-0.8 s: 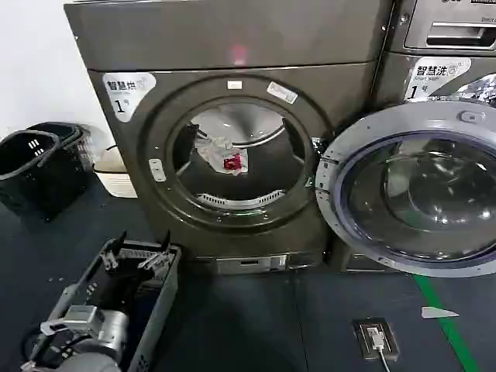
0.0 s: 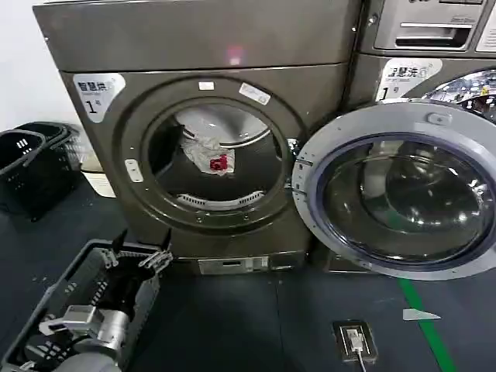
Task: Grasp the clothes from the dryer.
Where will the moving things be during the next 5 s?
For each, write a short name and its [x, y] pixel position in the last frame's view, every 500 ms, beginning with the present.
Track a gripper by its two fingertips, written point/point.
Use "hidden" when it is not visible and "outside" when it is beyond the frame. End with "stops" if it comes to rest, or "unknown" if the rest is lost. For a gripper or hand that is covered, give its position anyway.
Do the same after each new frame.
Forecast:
white garment with red print: [208, 155] [203, 155] [199, 157] [199, 163] [195, 171] [190, 177] [185, 188] [180, 201] [179, 209] hidden hidden
black robot gripper: [127, 228]/[171, 228] [132, 225]/[175, 227] [135, 222]/[177, 224] [135, 219]/[178, 221] [136, 219]/[178, 221] [136, 219]/[178, 221] [134, 218]/[177, 221] [133, 217]/[175, 219] [132, 216]/[175, 219] [134, 216]/[176, 219] [142, 212]/[181, 215]

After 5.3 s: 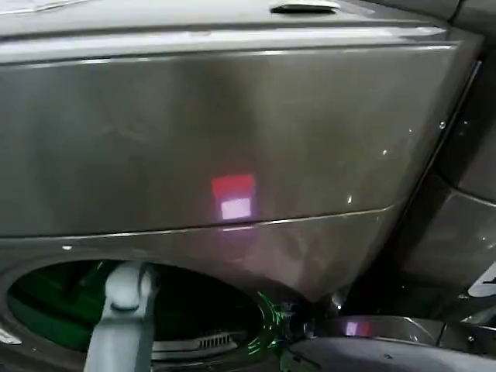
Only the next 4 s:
black robot gripper: [150, 206]/[185, 209] [151, 212]/[182, 215] [156, 218]/[185, 223] [160, 215]/[186, 222] [169, 217]/[177, 220] [171, 217]/[174, 219] [166, 229]/[170, 230] [160, 225]/[164, 226] [161, 227]/[165, 228]

